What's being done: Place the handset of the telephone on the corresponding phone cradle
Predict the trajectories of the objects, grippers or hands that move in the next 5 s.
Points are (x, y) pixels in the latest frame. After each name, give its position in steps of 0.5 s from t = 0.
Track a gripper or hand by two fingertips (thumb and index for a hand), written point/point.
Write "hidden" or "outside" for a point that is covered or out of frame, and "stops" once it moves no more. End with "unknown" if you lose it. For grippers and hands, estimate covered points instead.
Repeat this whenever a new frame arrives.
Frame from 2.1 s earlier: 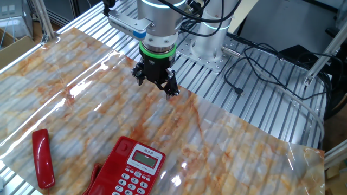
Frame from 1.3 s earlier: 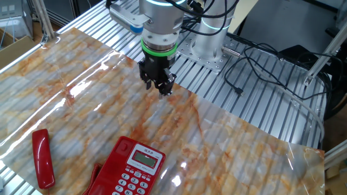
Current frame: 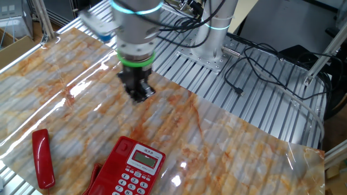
gripper: (129, 106)/(129, 106) (109, 111)/(109, 111) (105, 112)/(105, 112) stops

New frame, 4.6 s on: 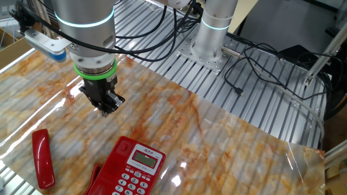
red telephone handset: (43, 158) (43, 158) (43, 158) (43, 158) (43, 158) (43, 158) (43, 158) (43, 158) (43, 158) (44, 157) (62, 152)
human hand: outside outside outside outside outside outside outside outside outside (37, 175)/(57, 167) (48, 173)/(67, 164)

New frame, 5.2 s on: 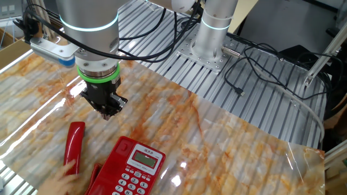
red telephone handset: (74, 148) (79, 139) stops

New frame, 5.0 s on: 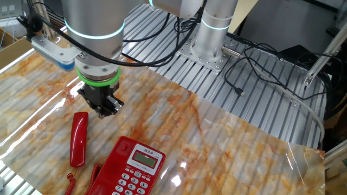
gripper: (101, 116)/(101, 116) (90, 121)/(90, 121) (76, 125)/(76, 125) (67, 127)/(67, 127) (70, 128)/(70, 128) stops

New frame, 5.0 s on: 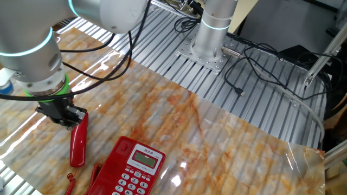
gripper: (71, 128)/(71, 128) (72, 127)/(72, 127) (71, 128)/(71, 128) (71, 127)/(71, 127) (71, 127)/(71, 127) (72, 127)/(72, 127) (72, 128)/(72, 128) (72, 128)/(72, 128) (74, 127)/(74, 127) (77, 129)/(70, 127) (83, 131)/(63, 124)

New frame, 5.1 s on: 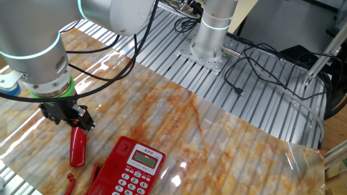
gripper: (85, 131)/(61, 123) (86, 135)/(61, 127) (86, 139)/(62, 131) (88, 144)/(64, 136) (90, 147)/(67, 140) (89, 149)/(67, 142) (90, 149)/(68, 142) (88, 149)/(71, 144) (86, 148)/(74, 145) stops

